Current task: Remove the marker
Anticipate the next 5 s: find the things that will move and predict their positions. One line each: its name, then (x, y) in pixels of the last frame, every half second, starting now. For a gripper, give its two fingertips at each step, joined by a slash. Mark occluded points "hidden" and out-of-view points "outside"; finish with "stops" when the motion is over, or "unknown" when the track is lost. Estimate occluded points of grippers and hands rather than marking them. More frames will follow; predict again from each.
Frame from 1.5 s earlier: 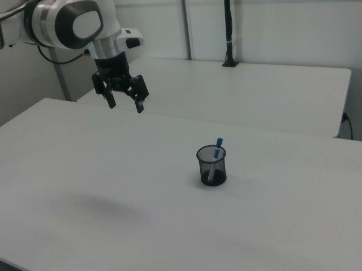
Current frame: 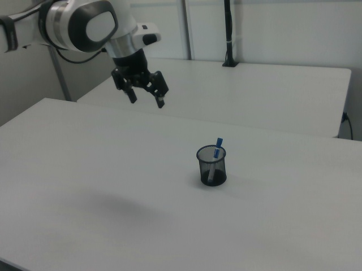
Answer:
blue and white marker: (215, 160) (215, 160) (215, 160) (215, 160) (217, 159) (216, 140) (192, 140) (155, 158) (155, 170) (155, 181) (155, 191)
gripper: (162, 106)/(136, 102) (208, 111)/(185, 106) (223, 135)/(201, 128) (227, 142)/(208, 136) (226, 143)/(222, 141) (228, 126)/(224, 125) (211, 93)/(207, 91) (171, 140)/(167, 139) (168, 170)/(164, 169) (173, 176)/(169, 175) (181, 180)/(164, 174)

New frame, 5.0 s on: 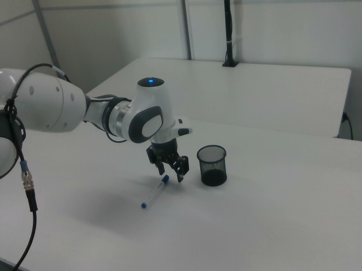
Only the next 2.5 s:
gripper: (181, 181)/(164, 175) (176, 150)/(154, 143) (149, 118)/(127, 110) (139, 115)/(117, 108) (139, 111)/(116, 104) (139, 110)/(115, 104)

